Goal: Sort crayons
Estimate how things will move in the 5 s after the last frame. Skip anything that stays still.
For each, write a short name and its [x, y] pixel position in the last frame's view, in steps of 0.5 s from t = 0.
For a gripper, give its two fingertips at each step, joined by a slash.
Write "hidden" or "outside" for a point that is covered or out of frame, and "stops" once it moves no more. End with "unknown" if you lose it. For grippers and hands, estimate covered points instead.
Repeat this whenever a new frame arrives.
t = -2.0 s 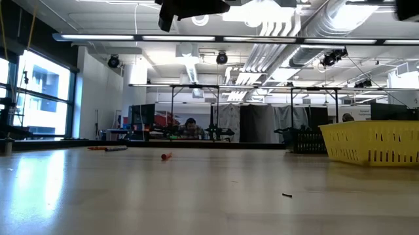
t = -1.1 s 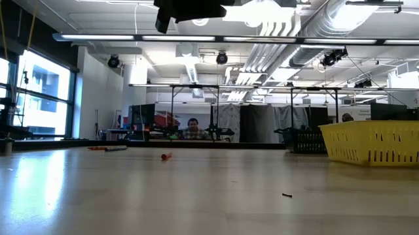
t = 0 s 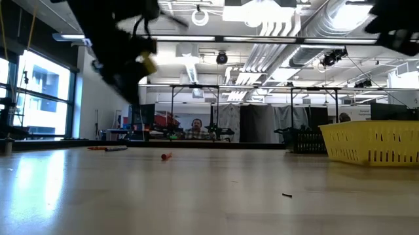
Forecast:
gray crayon: [116, 149] [116, 149] [116, 149] [116, 149] [114, 146] [112, 144] [142, 120] [209, 51] [214, 6] [221, 5] [224, 2]
robot's left gripper: [135, 105]/[139, 108] [114, 126]/[117, 130] [120, 131]/[124, 133] [113, 145]/[117, 147] [109, 153]/[113, 155] [105, 148]/[105, 148] [129, 129]/[129, 129] [209, 57]/[209, 57] [216, 12]/[216, 12] [223, 11]/[223, 10] [228, 2]/[228, 2]
robot's right gripper: [372, 16]/[368, 29] [321, 49]/[321, 58] [323, 51]/[322, 59] [323, 50]/[322, 59] [323, 51]/[322, 59] [323, 50]/[322, 59] [321, 49]/[320, 57] [282, 26]/[283, 33] outside outside outside

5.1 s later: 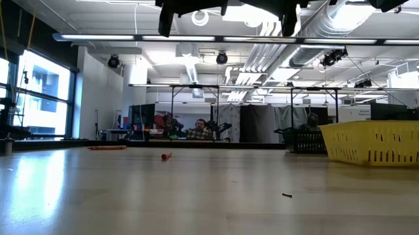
robot's left gripper: [228, 1]/[228, 1] outside outside outside outside outside outside outside outside outside outside
robot's right gripper: outside outside outside outside outside outside outside [364, 1]/[364, 1] outside outside outside

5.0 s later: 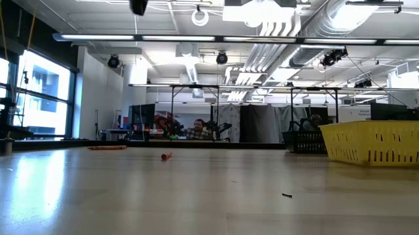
red-orange crayon: [166, 156] [166, 156] [166, 156] [166, 156] [166, 156] [166, 156] [166, 156] [165, 156] [164, 155] [157, 154] [169, 119]
robot's left gripper: outside [158, 87]/[163, 85] [161, 124]/[164, 124] [167, 124]/[174, 122] [172, 143]/[181, 139] [195, 131]/[204, 127] [167, 129]/[176, 128] [162, 148]/[170, 149] [158, 160]/[166, 162] [150, 165]/[150, 165] [166, 127]/[166, 127]
robot's right gripper: outside outside [412, 25]/[405, 37] [406, 40]/[400, 48] [401, 43]/[394, 50] [406, 44]/[397, 51] [408, 44]/[399, 50] [408, 44]/[399, 50] [408, 43]/[398, 50] [408, 42]/[398, 49] [396, 43]/[390, 50]

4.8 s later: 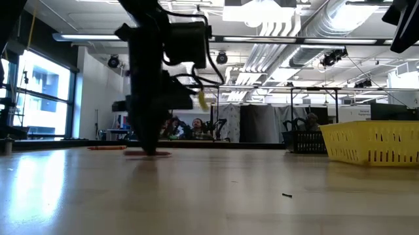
red-orange crayon: [147, 153] [202, 67] [206, 37] [209, 6] hidden hidden hidden [189, 0] [195, 0] [202, 4] [259, 57]
robot's left gripper: [149, 154]/[149, 154] [210, 66]/[210, 66] [230, 2]/[230, 2] outside outside outside outside outside outside outside outside
robot's right gripper: [407, 42]/[398, 50] [339, 37]/[339, 42] [294, 3]/[296, 9] outside outside outside outside outside outside outside [242, 40]/[242, 40]

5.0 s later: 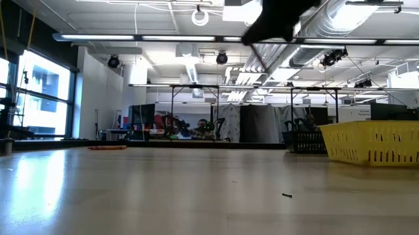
red-orange crayon: [259, 57] [336, 78] [383, 97] [383, 108] hidden hidden hidden hidden hidden hidden hidden
robot's left gripper: outside outside outside outside [168, 29]/[173, 28] [109, 107]/[111, 111] [116, 128]/[118, 130] [106, 138]/[109, 139] [103, 144]/[106, 146] stops
robot's right gripper: [242, 40]/[242, 40] [349, 74]/[349, 74] [346, 97]/[346, 97] [349, 104]/[349, 103] [322, 59]/[324, 62] [308, 45]/[311, 49] [307, 47]/[309, 50] [297, 56]/[300, 58] [295, 61]/[298, 62] stops

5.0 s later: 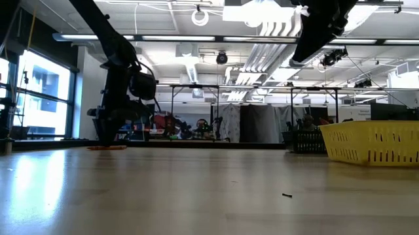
orange crayon: [107, 148] [107, 148] [108, 148] [117, 147] [168, 115] [214, 73] [216, 60] [235, 25] [245, 6] [247, 1] [248, 0]
robot's left gripper: [102, 146]/[105, 147] [99, 151]/[102, 152] [99, 152]/[99, 152] [110, 148]/[110, 148] [170, 127]/[170, 127] [218, 62]/[218, 62] [223, 64]/[223, 64] [243, 23]/[243, 23] [247, 7]/[247, 7] outside outside
robot's right gripper: [295, 61]/[298, 62] [295, 61]/[298, 62] [297, 62]/[299, 63] [300, 63]/[303, 65] [293, 60]/[296, 61] [274, 70]/[278, 72] [257, 33]/[258, 42] [257, 1]/[256, 13] outside outside outside

